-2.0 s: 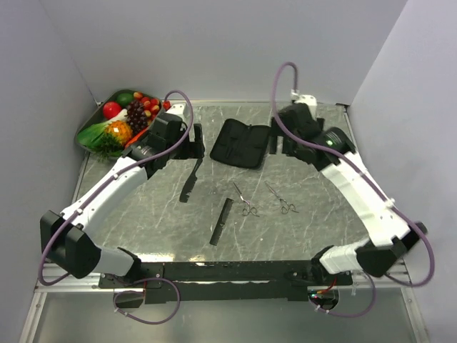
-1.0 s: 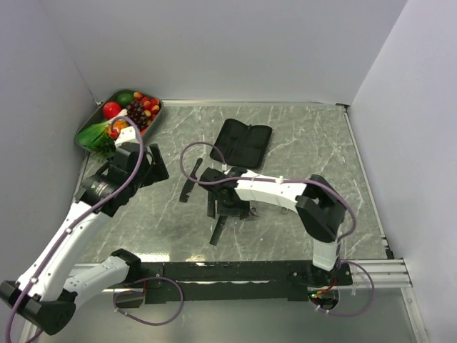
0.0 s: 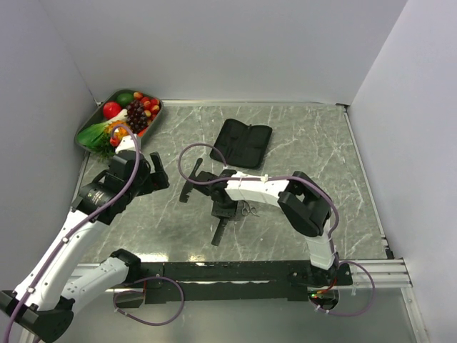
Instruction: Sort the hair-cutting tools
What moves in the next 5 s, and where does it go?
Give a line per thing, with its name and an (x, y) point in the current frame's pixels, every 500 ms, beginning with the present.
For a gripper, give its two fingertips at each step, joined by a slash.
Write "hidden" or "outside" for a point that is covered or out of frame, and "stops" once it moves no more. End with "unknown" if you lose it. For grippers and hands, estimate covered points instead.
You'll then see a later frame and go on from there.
straight black comb: (222, 222) (227, 229) (232, 235) (233, 235) (233, 235) (233, 235) (234, 235) (234, 237) hidden (234, 246) (235, 248)
robot's left gripper: (140, 183)/(166, 176) (142, 183)/(168, 176) (145, 180)/(170, 171) (150, 178)/(174, 168) (153, 178)/(178, 169) (154, 179)/(178, 172) (155, 180)/(180, 173) (155, 180)/(180, 174) (155, 183)/(179, 177) (157, 187)/(181, 181) (157, 188)/(181, 182)
robot's right gripper: (221, 217)/(229, 218) (222, 220)/(228, 219) (229, 227)/(230, 227) (229, 229)/(245, 223) (228, 250)/(244, 242) (227, 253)/(243, 248) (232, 251)/(242, 249) (234, 253)/(240, 252) (242, 266)/(245, 265) (236, 271)/(253, 266) (237, 275)/(254, 270)

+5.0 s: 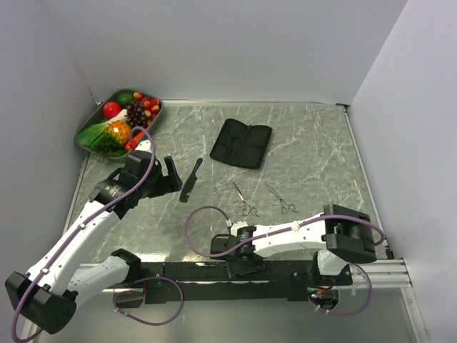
straight black comb: (235, 248) (236, 249) (235, 243) (235, 231) (233, 217) (231, 212) (231, 210) (237, 204) (236, 183) (232, 180) (227, 177)
robot's left gripper: (157, 188)/(181, 182) (157, 188)/(181, 183) (158, 189)/(182, 183) (166, 187)/(190, 182) (203, 190)/(217, 189) (216, 200)/(224, 199) (220, 205)/(221, 205) (223, 192)/(223, 192) (219, 180)/(219, 180) (214, 178)/(214, 178) (209, 176)/(209, 176)
robot's right gripper: (237, 275)/(254, 270) (239, 275)/(252, 271) (244, 274)/(251, 273) (245, 263)/(252, 260) (254, 249)/(260, 245) (253, 242)/(258, 236) (251, 236)/(256, 230) (258, 199)/(276, 192) (255, 179)/(267, 181) (249, 177)/(253, 178) (246, 177)/(247, 178)

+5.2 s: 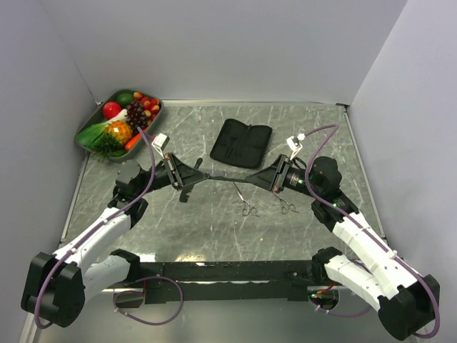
straight black comb: (225, 177) (223, 175) (224, 172) (242, 157) (281, 155) (288, 161) (289, 167) (288, 175) (285, 178) (275, 176) (265, 175)
open black zip case: (241, 144) (241, 144) (241, 144) (241, 144) (241, 144) (241, 144) (241, 144) (241, 146) (239, 150) (219, 157) (200, 165)
robot's left gripper: (208, 175)/(208, 175) (207, 176)/(207, 176) (206, 176)/(206, 176) (200, 170)/(208, 162) (216, 165)/(230, 157) (200, 139)/(217, 134) (212, 148)/(225, 146) (220, 154)/(224, 153) (219, 164)/(219, 164) (206, 168)/(206, 168) (183, 188)/(183, 188)
robot's right gripper: (246, 178)/(247, 178) (243, 177)/(244, 178) (241, 175)/(241, 175) (263, 157)/(263, 157) (290, 158)/(290, 158) (293, 163)/(293, 163) (294, 169)/(294, 169) (291, 178)/(291, 178) (292, 181)/(292, 181) (286, 181)/(286, 181) (278, 176)/(278, 176)

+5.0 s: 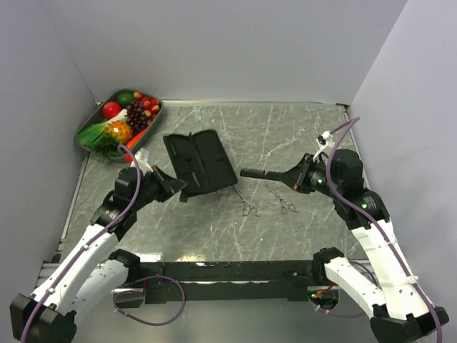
straight black comb: (265, 174) (264, 177) (265, 180) (264, 182) (265, 186) (268, 190) (270, 191) (269, 191) (269, 193) (261, 194) (251, 195)
open black zip case: (201, 163) (187, 186) (178, 197) (176, 199) (176, 199) (176, 199) (177, 199) (178, 199) (184, 203) (193, 211) (204, 220)
robot's left gripper: (185, 182)/(185, 182) (169, 212)/(175, 201) (162, 197)/(180, 185) (151, 182)/(174, 179) (155, 166)/(172, 165) (164, 159)/(175, 159) (171, 168)/(179, 167) (171, 171)/(174, 171) (176, 174)/(176, 174) (178, 181)/(178, 181) (173, 207)/(173, 207)
robot's right gripper: (279, 176)/(279, 176) (278, 178)/(278, 178) (278, 180)/(278, 180) (277, 182)/(277, 182) (279, 187)/(279, 187) (282, 190)/(282, 190) (282, 191)/(282, 191) (283, 192)/(283, 192) (282, 193)/(282, 193) (277, 192)/(277, 192) (264, 192)/(264, 192)

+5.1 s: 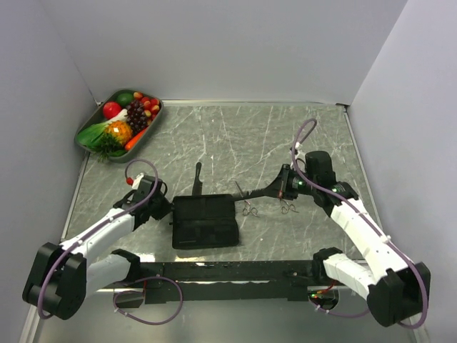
straight black comb: (249, 195) (241, 197) (231, 200) (220, 203) (213, 205) (208, 205) (205, 205) (204, 204) (203, 203) (201, 201) (199, 203)
robot's right gripper: (263, 192)/(263, 192) (253, 193)/(253, 193) (245, 195)/(245, 195) (240, 199)/(240, 199) (227, 203)/(227, 203) (221, 204)/(221, 204) (217, 204)/(219, 205) (226, 204)/(237, 206) (215, 181)/(229, 181) (193, 185)/(209, 183) (189, 189)/(203, 186)

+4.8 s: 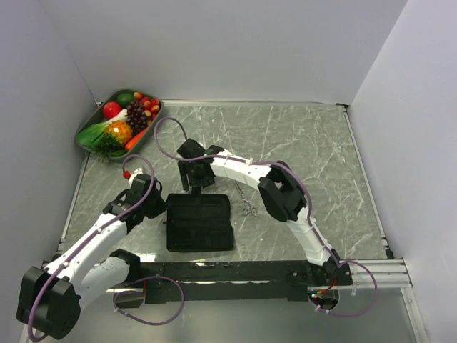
straight black comb: (199, 202) (199, 203) (197, 202) (191, 195) (192, 187) (194, 182) (199, 178) stops
black comb with handle: (196, 186) (198, 187) (206, 188) (226, 190) (234, 209) (233, 240) (240, 255) (239, 252) (238, 255) (237, 251) (240, 251)
open black zip case: (200, 222) (200, 223) (197, 221) (187, 213) (186, 204) (191, 197) (201, 193) stops
robot's left gripper: (167, 205)/(167, 205) (166, 207)/(166, 207) (164, 206)/(164, 206) (156, 196)/(156, 196) (161, 185)/(161, 185) (163, 182)/(163, 182) (169, 183)/(169, 183) (158, 181)/(174, 166) (157, 192)/(175, 178) stops
robot's right gripper: (187, 189)/(203, 186) (194, 189)/(203, 186) (207, 188)/(215, 186) (229, 191)/(236, 191) (232, 211)/(240, 209) (230, 242)/(238, 238) (246, 261)/(258, 254) (246, 267)/(260, 260) (239, 278)/(254, 272) (242, 276)/(253, 273) (245, 275)/(253, 273)

